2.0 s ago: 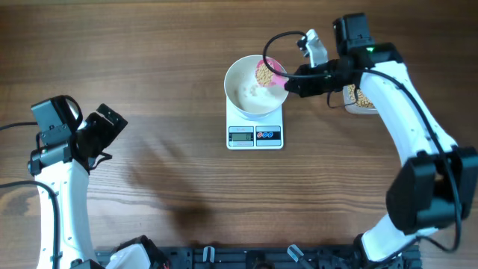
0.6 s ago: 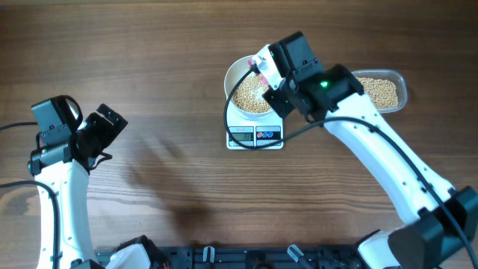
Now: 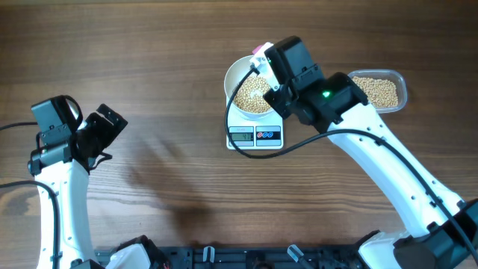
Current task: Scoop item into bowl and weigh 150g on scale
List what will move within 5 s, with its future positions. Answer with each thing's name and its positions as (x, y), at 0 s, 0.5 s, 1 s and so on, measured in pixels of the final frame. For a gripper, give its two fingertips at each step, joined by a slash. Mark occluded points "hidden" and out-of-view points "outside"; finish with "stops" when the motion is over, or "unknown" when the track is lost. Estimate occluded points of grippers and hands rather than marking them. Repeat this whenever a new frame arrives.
pink scoop: (265, 64) (366, 58) (381, 68) (392, 80) (382, 87) (374, 90) (374, 92) (373, 95) (380, 92) (387, 90) (385, 89)
robot's right gripper: (283, 83)/(283, 83) (377, 78)/(377, 78) (399, 89)/(400, 89) (398, 99)/(398, 99) (386, 104)/(386, 104) (368, 109)/(369, 109) (380, 109)/(380, 109) (376, 117)/(377, 117) (387, 113)/(387, 113) (393, 112)/(393, 112) (396, 112)/(396, 112)

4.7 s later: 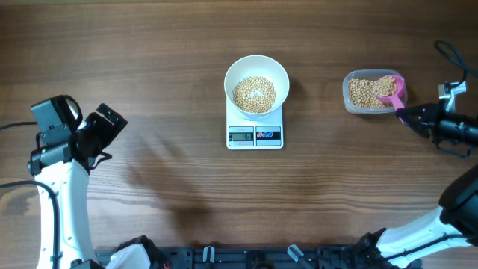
pink scoop: (391, 90) (382, 88) (373, 85) (338, 81) (298, 71) (276, 61) (267, 65) (268, 68) (266, 61) (263, 56) (263, 56)
robot's right gripper: (397, 113)/(397, 113) (394, 112)/(394, 112) (388, 114)/(388, 114) (353, 106)/(353, 106) (317, 86)/(317, 86) (291, 85)/(291, 85) (277, 79)/(277, 79) (284, 89)/(284, 88) (289, 71)/(289, 70) (281, 78)/(281, 77) (283, 77)/(284, 76)

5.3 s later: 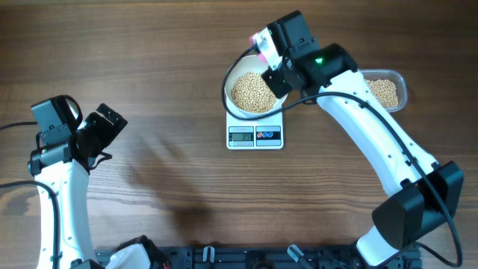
pink scoop: (264, 52) (388, 15) (401, 57) (396, 83) (383, 88) (388, 84) (381, 85) (372, 89) (363, 92) stops
robot's right gripper: (278, 71)/(278, 71) (388, 45)/(389, 45) (427, 95)/(427, 95) (388, 101)/(388, 101) (385, 109)/(386, 109) (390, 102)/(390, 102) (379, 107)/(380, 107) (367, 116)/(367, 116) (355, 114)/(356, 114) (362, 112)/(362, 112) (354, 119)/(354, 119)

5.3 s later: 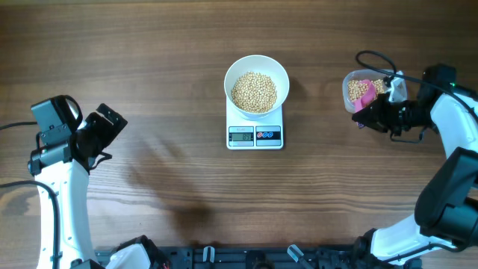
pink scoop: (364, 96) (371, 95) (378, 93) (378, 91) (369, 89) (322, 73) (280, 69) (270, 77) (270, 61) (264, 82) (262, 77)
robot's right gripper: (354, 118)/(355, 118) (370, 115)/(370, 115) (379, 116)/(379, 116) (374, 119)/(374, 119) (367, 118)/(367, 118) (326, 104)/(326, 104) (290, 99)/(290, 99) (278, 105)/(278, 105) (276, 92)/(276, 92) (272, 110)/(273, 110) (281, 105)/(282, 105)

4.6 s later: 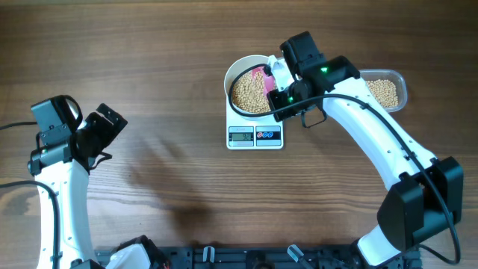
pink scoop: (264, 82) (261, 76) (257, 69) (289, 59) (327, 48) (379, 57) (397, 79) (385, 91) (389, 87) (382, 87) (370, 88)
robot's right gripper: (275, 109)/(275, 109) (283, 98)/(283, 98) (277, 94)/(277, 94) (277, 93)/(278, 92) (325, 76)/(326, 76) (397, 94)/(397, 94) (392, 107)/(392, 107) (380, 117)/(380, 118) (386, 113)/(386, 113) (378, 110)/(378, 110) (373, 117)/(373, 117)

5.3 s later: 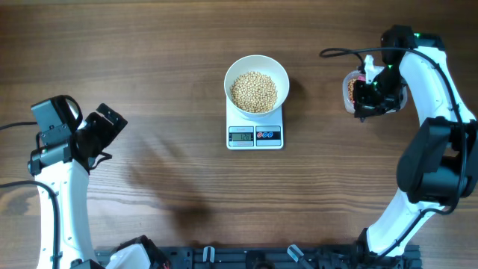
pink scoop: (364, 90) (362, 91) (370, 91) (380, 92) (383, 88) (378, 77) (352, 69) (298, 75) (275, 77) (263, 77) (264, 80)
robot's right gripper: (356, 116)/(357, 116) (355, 115)/(355, 115) (363, 110)/(363, 110) (383, 118)/(383, 118) (383, 115)/(383, 115) (380, 103)/(380, 103) (351, 92)/(352, 92) (304, 101)/(304, 101) (281, 99)/(282, 99) (274, 101)/(274, 101) (274, 106)/(274, 106)

